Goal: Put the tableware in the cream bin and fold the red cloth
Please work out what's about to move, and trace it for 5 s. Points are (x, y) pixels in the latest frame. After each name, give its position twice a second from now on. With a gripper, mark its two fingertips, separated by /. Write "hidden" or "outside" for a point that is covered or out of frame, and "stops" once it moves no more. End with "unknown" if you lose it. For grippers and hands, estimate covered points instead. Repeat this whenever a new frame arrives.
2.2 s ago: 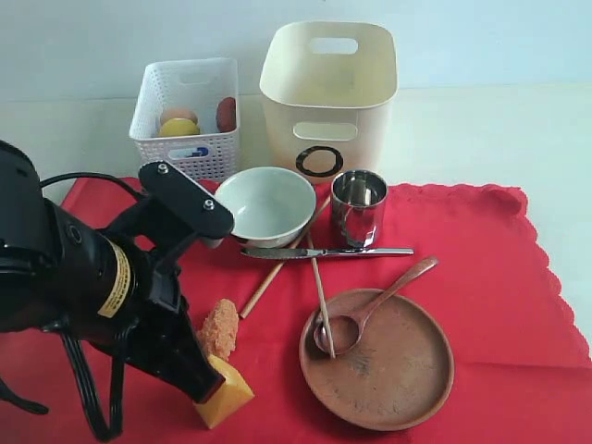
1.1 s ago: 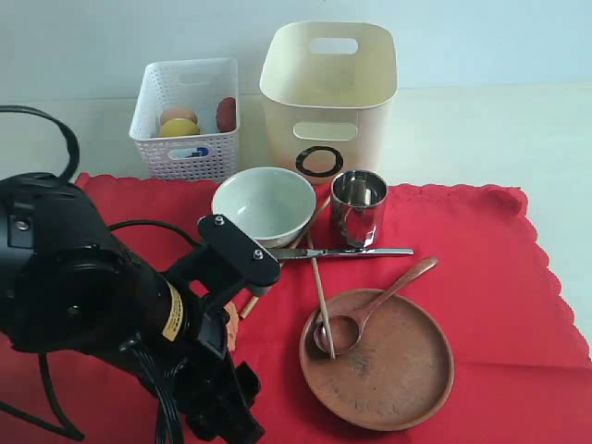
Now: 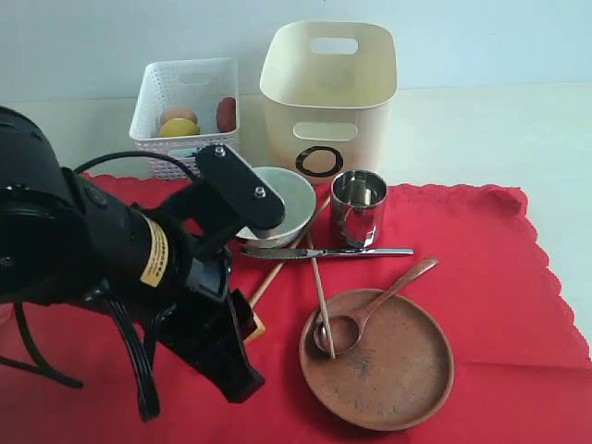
yellow cheese wedge: (234, 327) (173, 107) (182, 113) (188, 117) hidden (211, 128) stops
orange fried nugget: hidden (217, 334) (217, 334) (217, 334) (217, 334) (217, 334) (217, 334) (217, 334) (217, 334) (218, 334) (232, 329)
robot's left gripper: (223, 302)/(250, 340) (144, 92)/(179, 117) (159, 77)/(190, 87) (176, 99)/(204, 107) (163, 100)/(215, 115) (181, 59)/(205, 65) (161, 15)/(162, 15) (176, 120)/(176, 120) (200, 277)/(200, 277) (205, 296)/(239, 331) (215, 310)/(249, 346)

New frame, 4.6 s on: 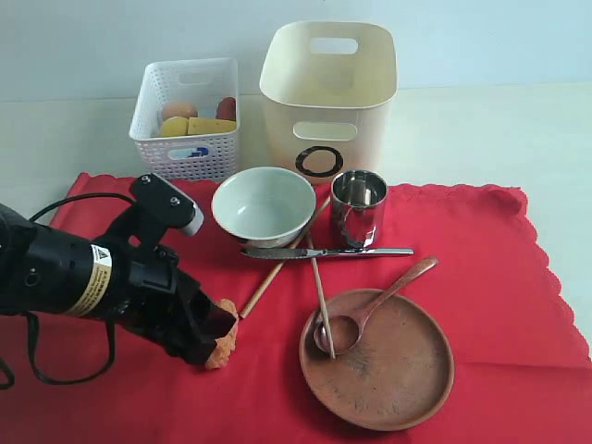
orange fried nugget: (218, 334) (235, 328) (233, 325) (206, 228) (175, 122) (144, 58) (165, 67) hidden hidden hidden (194, 121)
robot's left gripper: (199, 293)/(234, 329) (220, 315)/(253, 354) (222, 320)/(249, 353) (227, 274)/(256, 306) (152, 117)/(196, 144) (102, 53)/(149, 70) (149, 75)/(188, 89) (167, 93)/(208, 106) (143, 98)/(214, 115) (152, 100)/(222, 117) (171, 92)/(226, 102)

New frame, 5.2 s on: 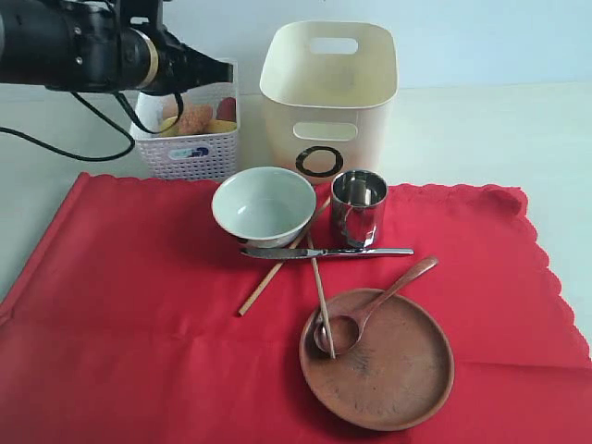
pale ceramic bowl: (264, 206) (264, 206) (265, 209) (270, 220) (268, 215) (270, 147) (284, 98) (303, 88) (321, 84) (333, 102) (333, 102)
steel table knife: (327, 253) (327, 253) (328, 254) (336, 261) stops
wooden chopstick: (286, 254) (286, 254) (290, 255) (309, 258) (301, 259) stops
robot's left gripper: (183, 70)/(192, 71) (254, 115)/(255, 115) (211, 188)/(258, 203) (238, 208)/(243, 210) (238, 208)/(243, 210) (234, 148)/(238, 150) outside (280, 10)/(284, 10) (268, 56)/(301, 58) (269, 50)/(313, 52) (323, 33)/(362, 40)

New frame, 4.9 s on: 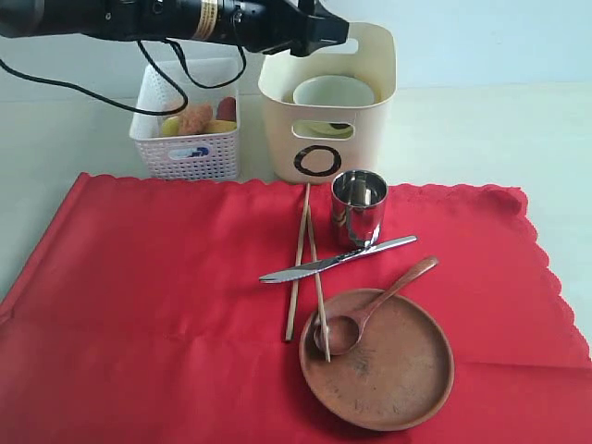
steel cup: (358, 208) (358, 208) (358, 208) (358, 208) (361, 209) (378, 206) (379, 174) (331, 95) (302, 62) (302, 98) (308, 125)
robot's left gripper: (309, 25)/(350, 33) (349, 79)/(379, 85) (343, 134)/(371, 146) (352, 163)/(387, 184) (350, 175)/(383, 196) (363, 185)/(367, 187) (378, 143)/(382, 146) (322, 22)/(328, 25) (278, 58)/(283, 61) (275, 72)/(283, 76) (259, 63)/(299, 83)

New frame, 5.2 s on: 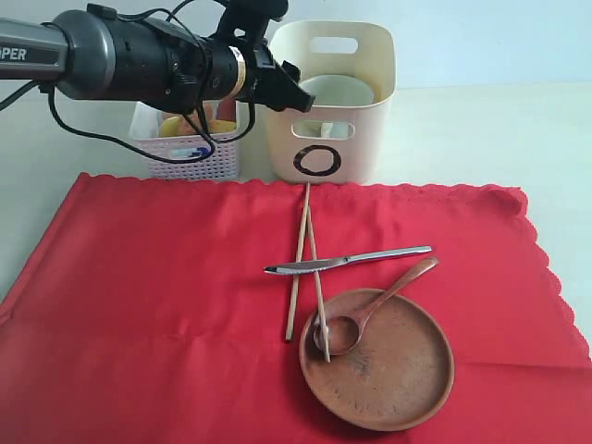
steel table knife: (347, 261) (347, 261) (347, 261) (347, 261) (345, 230) (340, 154) (336, 78) (318, 19) (322, 45) (321, 107) (322, 118)
robot's left gripper: (260, 64)/(299, 83) (301, 45)/(301, 45) (362, 168)/(362, 169) (359, 237)/(378, 266) (356, 257)/(363, 267) (363, 230)/(369, 240) (347, 93)/(356, 102) outside/(343, 2) (320, 29)/(335, 37) (295, 22)/(338, 42) (313, 20)/(313, 21)

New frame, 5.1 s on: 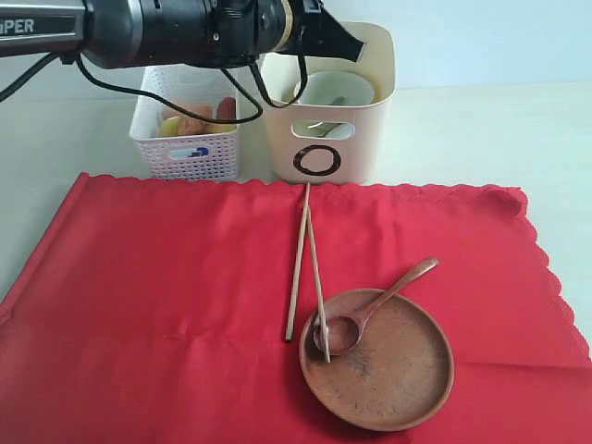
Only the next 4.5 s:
wooden chopstick: (298, 262) (298, 262) (298, 262) (298, 262) (303, 264) (297, 262) (292, 232) (318, 132) (337, 40) (337, 9)
wooden chopstick: (318, 283) (318, 283) (318, 283) (318, 283) (310, 282) (288, 278) (278, 247) (306, 146) (329, 54) (332, 22)
robot's left gripper: (317, 20)/(318, 21) (277, 122)/(277, 122) (282, 208)/(285, 211) (280, 216)/(326, 242) (286, 240)/(329, 263) (310, 251)/(316, 254) (307, 226)/(313, 229) (335, 133)/(341, 136) outside outside

